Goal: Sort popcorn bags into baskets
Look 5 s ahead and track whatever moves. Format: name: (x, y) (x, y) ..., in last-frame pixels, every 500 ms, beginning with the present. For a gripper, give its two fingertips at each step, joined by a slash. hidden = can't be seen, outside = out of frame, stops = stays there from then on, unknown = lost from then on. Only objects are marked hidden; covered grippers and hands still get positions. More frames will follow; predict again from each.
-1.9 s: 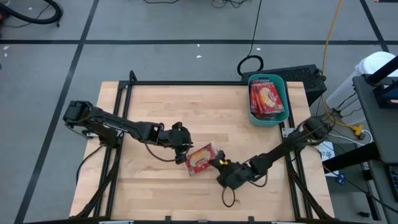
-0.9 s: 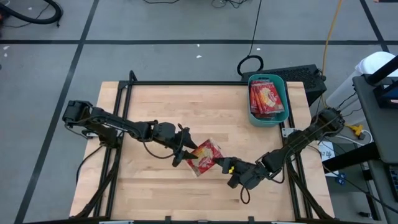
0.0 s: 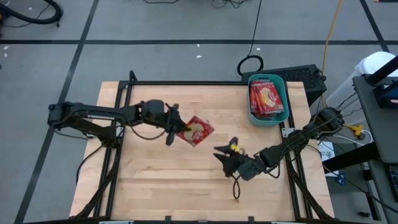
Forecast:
red popcorn bag: (195, 131) (201, 130) (202, 122) (203, 117) (205, 117) (206, 118) (227, 102) (245, 90) (260, 82) (264, 85) (269, 91)
robot's left gripper: (192, 130)/(192, 131) (196, 128)/(196, 129) (194, 122)/(194, 124) (199, 118)/(199, 119) (201, 117)/(201, 119) (201, 118)/(201, 119) (201, 117)/(202, 126) (201, 117)/(202, 125) (201, 119)/(202, 125) stops
robot's right gripper: (214, 154)/(214, 149) (207, 142)/(209, 136) (211, 130)/(213, 125) (216, 125)/(218, 120) (214, 120)/(215, 116) (210, 119)/(211, 118) (227, 109)/(227, 108) (251, 88)/(251, 88) (265, 84)/(265, 84) (268, 86)/(268, 86) (273, 95)/(273, 94)

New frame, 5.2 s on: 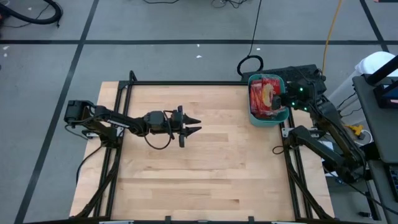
red popcorn bag: (271, 93) (269, 97) (267, 100) (268, 99) stops
robot's left gripper: (201, 122)/(202, 128) (201, 122)/(202, 128) (201, 122)/(202, 128) (201, 121)/(202, 127) (201, 121)/(202, 127) (191, 126)/(191, 126) (177, 128)/(177, 128) (174, 128)/(174, 129) (170, 128)/(170, 128) stops
robot's right gripper: (274, 95)/(274, 95) (276, 94)/(279, 93) (268, 97)/(272, 96) (270, 101)/(272, 100) (255, 98)/(257, 97) (236, 116)/(237, 115) (237, 121)/(237, 121) (238, 127)/(238, 127) (239, 137)/(239, 137) (243, 136)/(243, 136) (249, 134)/(249, 134)

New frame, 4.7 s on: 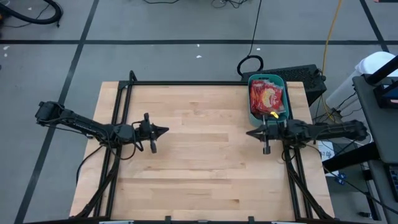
robot's left gripper: (169, 129)/(169, 129) (169, 129)/(169, 129) (168, 130)/(168, 130) (166, 132)/(166, 132) (161, 131)/(161, 131) (157, 131)/(157, 131) stops

